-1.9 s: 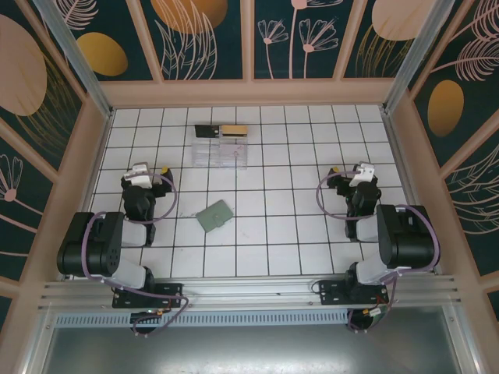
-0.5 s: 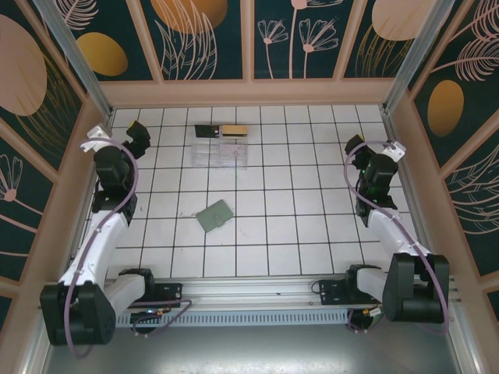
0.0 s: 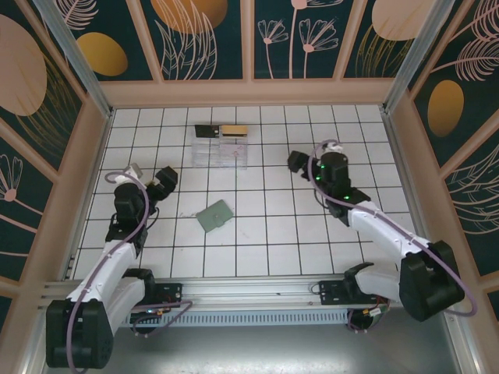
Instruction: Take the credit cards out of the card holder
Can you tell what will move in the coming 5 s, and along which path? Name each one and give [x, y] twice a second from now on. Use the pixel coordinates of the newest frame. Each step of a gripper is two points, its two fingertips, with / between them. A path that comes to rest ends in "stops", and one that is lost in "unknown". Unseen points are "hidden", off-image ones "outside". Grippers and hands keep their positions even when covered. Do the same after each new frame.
green card holder: [214, 216] [218, 216] [221, 216] [232, 214] [235, 215] [237, 215] [237, 215] [236, 216] [236, 219] [239, 220] [239, 221]
robot's left gripper: [154, 179]/[171, 167] [189, 198]/[206, 190] [211, 210]/[226, 204] [237, 216]/[252, 210] [209, 205]/[228, 197] [188, 218]/[212, 208] [188, 220]/[212, 211] [188, 221]/[212, 211] [209, 221]/[212, 220] [228, 218]/[229, 218] [230, 221]/[230, 221]
robot's right gripper: [293, 155]/[317, 161] [247, 197]/[271, 193] [247, 200]/[270, 196] [256, 209]/[276, 207] [249, 207]/[265, 203] [237, 209]/[246, 205] [232, 211]/[239, 206] [231, 211]/[235, 208] [233, 212]/[234, 212] stops

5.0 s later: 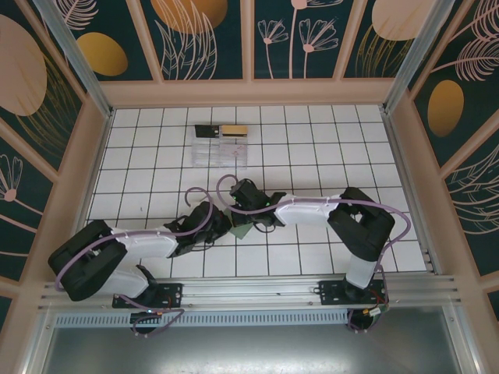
robot's left gripper: [230, 221]/[231, 221] [232, 219]/[232, 219] [228, 218]/[229, 218] [201, 219]/[214, 211] [194, 224]/[206, 216] [196, 224]/[208, 216] [218, 222]/[218, 222] [229, 217]/[229, 217] [233, 220]/[234, 219] [236, 218]/[237, 217] [209, 201]/[229, 191]
robot's right gripper: [235, 214]/[236, 214] [241, 211]/[242, 211] [239, 207]/[243, 206] [229, 211]/[237, 207] [231, 217]/[239, 211] [233, 217]/[237, 214] [235, 215]/[236, 214] [235, 216]/[235, 216] [242, 212]/[242, 212] [258, 205]/[258, 205] [253, 194]/[254, 194]

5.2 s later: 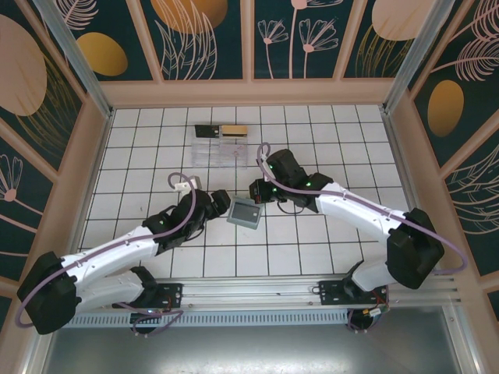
green card holder: [246, 211] [266, 205] [273, 203] stops
black credit card: [246, 212] [260, 206] [265, 203] stops
robot's left gripper: [205, 202]/[224, 193] [208, 205]/[226, 199] [215, 207]/[235, 201] [222, 200]/[239, 195] [242, 195]/[254, 192] [256, 199]/[265, 197] [256, 201]/[266, 199] [262, 201]/[272, 199] [258, 199]/[269, 197] stops
robot's right gripper: [250, 192]/[251, 191] [297, 189]/[298, 190] [299, 202]/[307, 204] [290, 188]/[301, 189] [290, 200]/[292, 200] [290, 205]/[292, 205] [290, 205]/[292, 205] [290, 205]/[292, 205] [290, 204]/[294, 204] stops

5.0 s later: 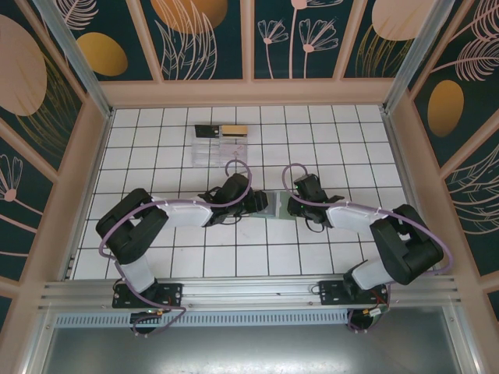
robot's left gripper: [255, 200]/[266, 198] [256, 202]/[267, 200] [258, 202]/[269, 201] [260, 204]/[270, 202] [263, 204]/[274, 202] [264, 201]/[275, 199] [254, 197]/[266, 195] [257, 197]/[269, 195] [258, 200]/[270, 199] [263, 201]/[276, 199] [273, 198]/[285, 197]

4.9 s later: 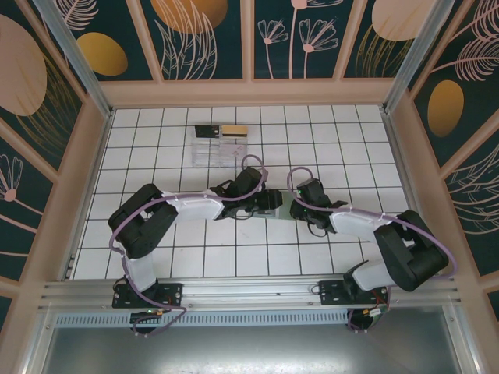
robot's left gripper: [270, 199]/[283, 198] [285, 199]/[296, 197] [275, 188]/[278, 188] [257, 196]/[258, 196] [257, 200]/[258, 200] stops
robot's right gripper: [294, 208]/[300, 209] [308, 201]/[314, 203] [301, 198]/[305, 200] [280, 198]/[281, 199] [276, 204]/[278, 205] [276, 205]/[278, 206] [275, 204]/[276, 204] [282, 204]/[283, 204] [281, 203]/[284, 204] [278, 202]/[281, 204] [278, 203]/[279, 203]

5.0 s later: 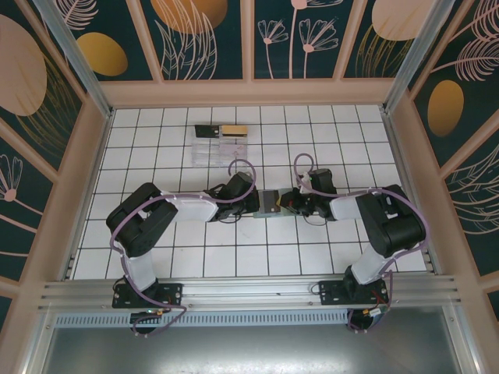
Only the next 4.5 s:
black credit card: [272, 201] [283, 201] [285, 193] [287, 185] [280, 175] [275, 173] [273, 173] [272, 174] [264, 170] hidden
robot's left gripper: [258, 201]/[258, 200] [258, 200]/[258, 200] [257, 201]/[258, 201] [254, 180]/[265, 178] [259, 170]/[264, 169] [264, 172]/[267, 171] [264, 173]/[266, 172] [265, 173]/[266, 173] [259, 171]/[260, 171] [225, 142]/[225, 143]
robot's right gripper: [278, 203]/[279, 203] [289, 203]/[290, 203] [297, 201]/[297, 201] [294, 188]/[294, 188] [288, 177]/[288, 176] [283, 176]/[283, 176] [281, 176]/[281, 176] [280, 178]/[280, 178] [278, 179]/[285, 177] [278, 180]/[292, 175]

